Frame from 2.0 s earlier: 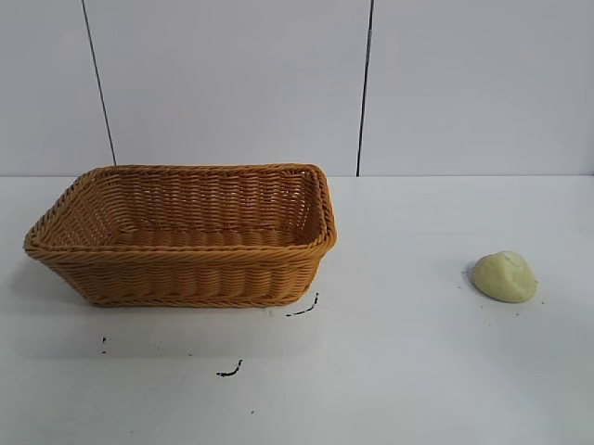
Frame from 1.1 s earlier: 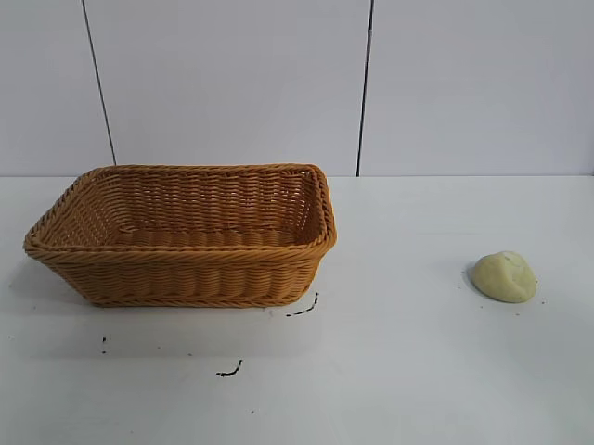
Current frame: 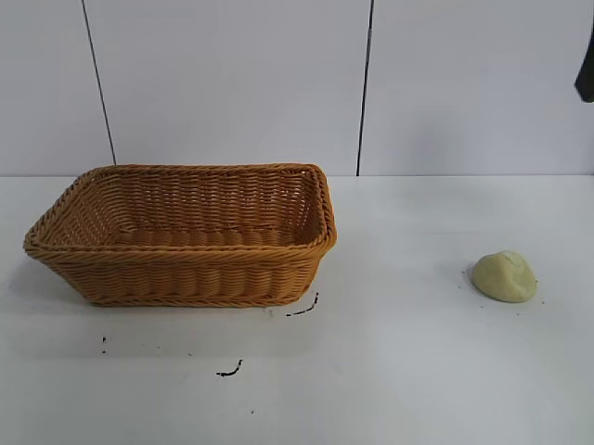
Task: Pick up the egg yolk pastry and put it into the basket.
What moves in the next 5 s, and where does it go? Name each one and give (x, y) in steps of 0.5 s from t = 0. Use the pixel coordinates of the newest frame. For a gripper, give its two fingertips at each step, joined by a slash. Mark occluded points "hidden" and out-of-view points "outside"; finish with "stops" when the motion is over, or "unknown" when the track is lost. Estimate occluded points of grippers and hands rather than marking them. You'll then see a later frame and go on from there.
pale yellow egg yolk pastry: (504, 276) (504, 276) (504, 276) (504, 276) (506, 276) (513, 257) (522, 225) (511, 146) (450, 91) (295, 118) (221, 212)
black robot gripper: (588, 101)/(592, 97) (510, 183)/(592, 181) (496, 222)/(581, 220) (480, 260)/(566, 258) (472, 285)/(547, 286) (490, 271)/(541, 268) (512, 240)/(542, 231) (502, 162)/(528, 151) (440, 107)/(466, 95) (288, 135)/(311, 120) (213, 228)/(239, 213)

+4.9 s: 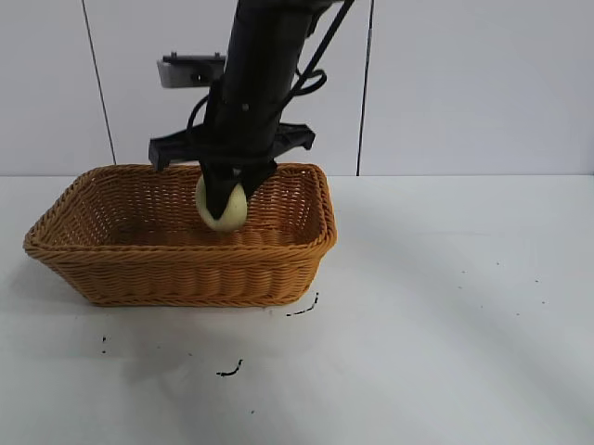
pale yellow egg yolk pastry: (221, 201) (223, 244) stops
black robot gripper: (216, 219)/(237, 204) (202, 254)/(247, 238) (184, 175)/(263, 161) (316, 106)/(386, 105) (443, 101)/(515, 109) (489, 110)/(571, 119) (559, 92)/(590, 101) outside outside outside outside

